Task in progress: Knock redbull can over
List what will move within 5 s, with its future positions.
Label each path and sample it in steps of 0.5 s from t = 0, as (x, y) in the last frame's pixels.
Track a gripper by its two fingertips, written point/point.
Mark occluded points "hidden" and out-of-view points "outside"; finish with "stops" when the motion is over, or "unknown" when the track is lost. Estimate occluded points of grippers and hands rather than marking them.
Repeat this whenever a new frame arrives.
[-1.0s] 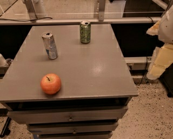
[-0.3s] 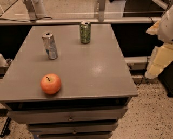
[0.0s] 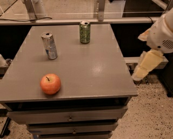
silver and blue Red Bull can: (50, 46) (50, 46) (50, 46) (50, 46) (50, 46) (50, 46) (50, 46) (50, 45) (50, 44) (51, 42) (52, 42)
robot gripper with yellow fingers: (135, 78)/(139, 38) (106, 74)/(114, 40) (82, 66)/(95, 37) (71, 61)/(84, 34) (68, 60)/(82, 34) (63, 59)/(77, 34) (56, 60)/(71, 37) (50, 57)/(63, 38) (47, 50)/(55, 41) (48, 48)/(54, 41) (49, 48)/(54, 40)

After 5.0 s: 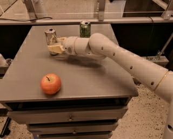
silver and blue Red Bull can: (52, 42) (56, 40) (62, 39) (68, 42) (72, 49) (74, 56) (74, 58) (75, 59) (76, 60) stops
robot gripper with yellow fingers: (49, 48)/(54, 40) (54, 46)/(59, 39) (60, 46)/(64, 38) (67, 50)/(70, 41) (72, 56)/(75, 47) (76, 63)/(78, 52) (78, 65)/(78, 54) (78, 67)/(79, 52) (79, 69)/(80, 49) (84, 67)/(86, 42) (92, 62)/(96, 35)

